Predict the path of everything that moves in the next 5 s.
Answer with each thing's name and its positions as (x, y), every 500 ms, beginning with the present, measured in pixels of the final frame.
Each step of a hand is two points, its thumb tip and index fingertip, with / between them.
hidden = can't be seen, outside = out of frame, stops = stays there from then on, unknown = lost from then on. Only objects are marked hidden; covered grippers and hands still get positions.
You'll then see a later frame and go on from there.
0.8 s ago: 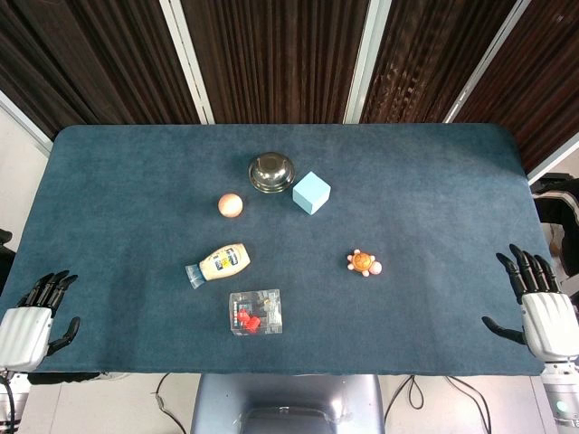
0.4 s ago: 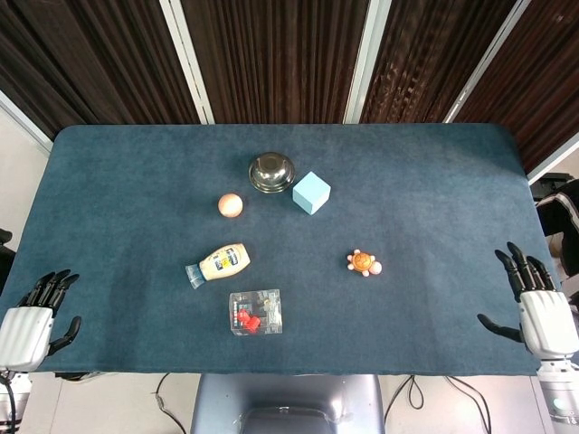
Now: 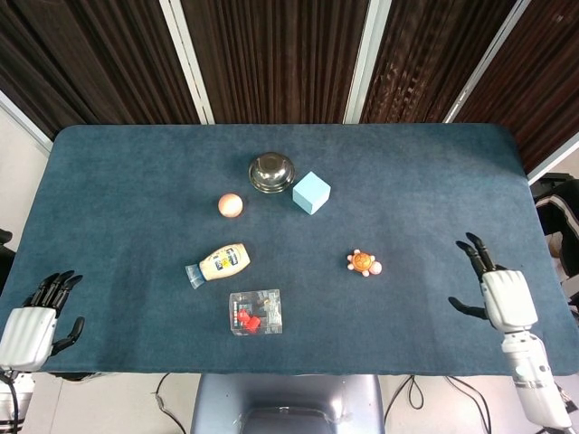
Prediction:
orange and pink toy turtle: (364, 263) (364, 263) (364, 263) (363, 263) (367, 260) (374, 260) (378, 261) (378, 261) (378, 263) (383, 265) (386, 260)
right robot hand: (450, 298)/(457, 242) (405, 283)/(404, 242) (374, 278)/(369, 246) (360, 274)/(358, 252) (361, 267)/(361, 252) (371, 274)/(370, 244) (382, 280)/(379, 235) (383, 277)/(379, 238) (370, 278)/(369, 254) (369, 271)/(371, 261) (373, 263)/(370, 251)

